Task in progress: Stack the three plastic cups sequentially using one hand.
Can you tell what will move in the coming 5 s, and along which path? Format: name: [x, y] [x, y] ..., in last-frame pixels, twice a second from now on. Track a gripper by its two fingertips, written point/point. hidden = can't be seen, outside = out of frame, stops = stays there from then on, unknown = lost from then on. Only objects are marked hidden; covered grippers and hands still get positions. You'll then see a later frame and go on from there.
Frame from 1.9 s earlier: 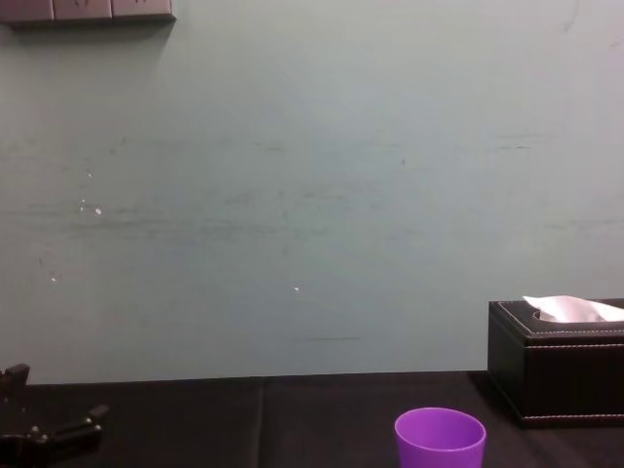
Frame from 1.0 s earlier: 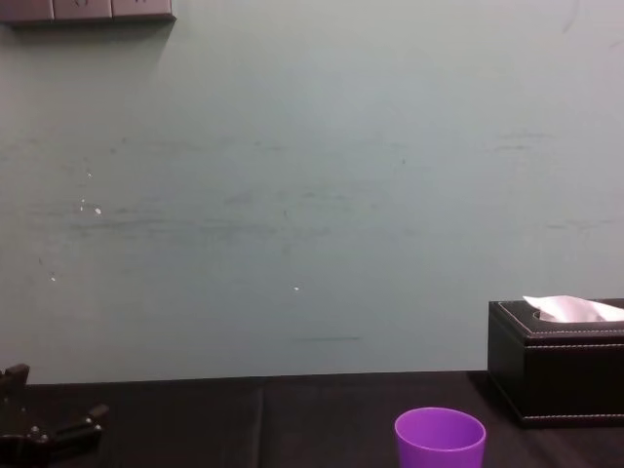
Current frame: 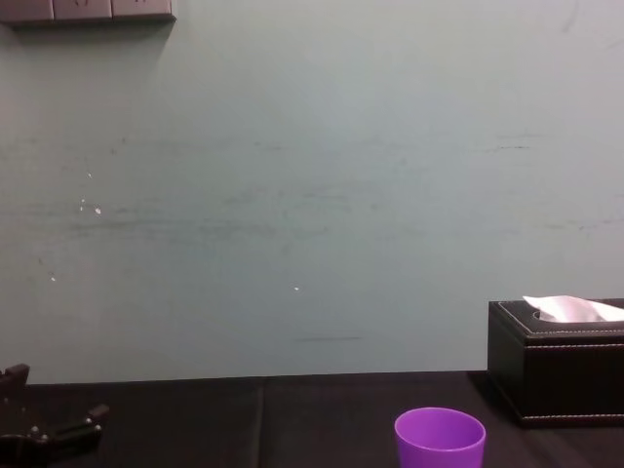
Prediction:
blue plastic cup: hidden hidden hidden [504, 341] [469, 358] [449, 375] [449, 393] [443, 435] [440, 458] stops
right gripper: outside outside outside [477, 333]/[527, 287] [442, 349]/[489, 304] [421, 365]/[466, 322] [422, 384]/[465, 340] [419, 393]/[467, 345] [418, 394]/[470, 343] [451, 414]/[497, 351] [490, 458]/[530, 421]

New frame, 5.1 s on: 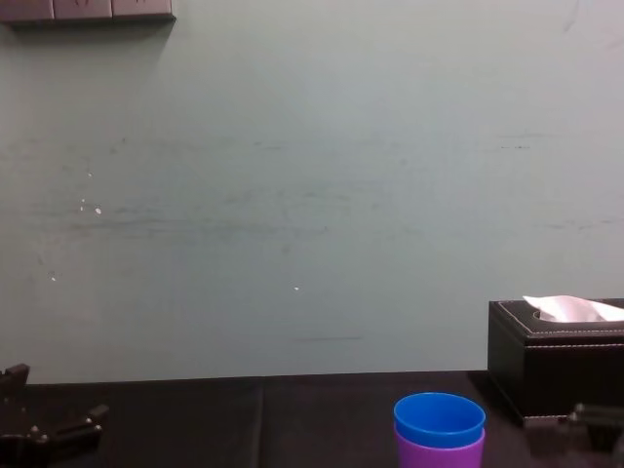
lime green plastic cup: hidden hidden hidden hidden hidden hidden hidden hidden [432, 391] [451, 318] [450, 332]
right gripper: [497, 466]/[536, 438] outside outside outside outside outside outside outside [411, 403]/[460, 347] [430, 321]/[474, 277] [427, 333]/[470, 292]

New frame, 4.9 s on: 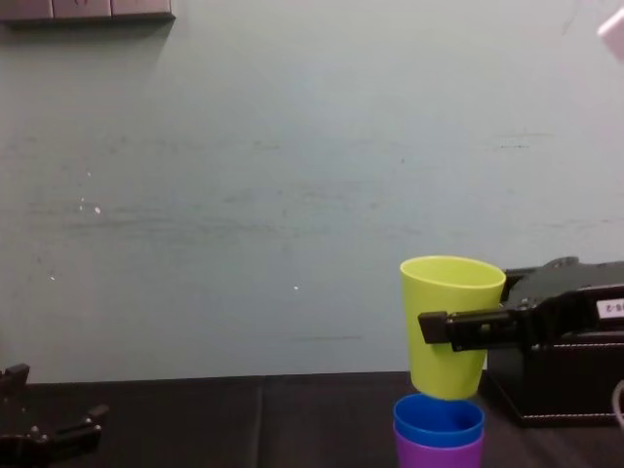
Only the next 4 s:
lime green plastic cup: [450, 326] [446, 357] [443, 371] [441, 390] [440, 425] [440, 446] stops
right gripper: [428, 328]/[471, 287] [425, 357]/[467, 313] [422, 371]/[464, 327] [420, 376]/[463, 333] [418, 376]/[464, 331] [440, 378]/[485, 331] [499, 383]/[539, 333] [558, 387]/[592, 335] [593, 390]/[622, 336]

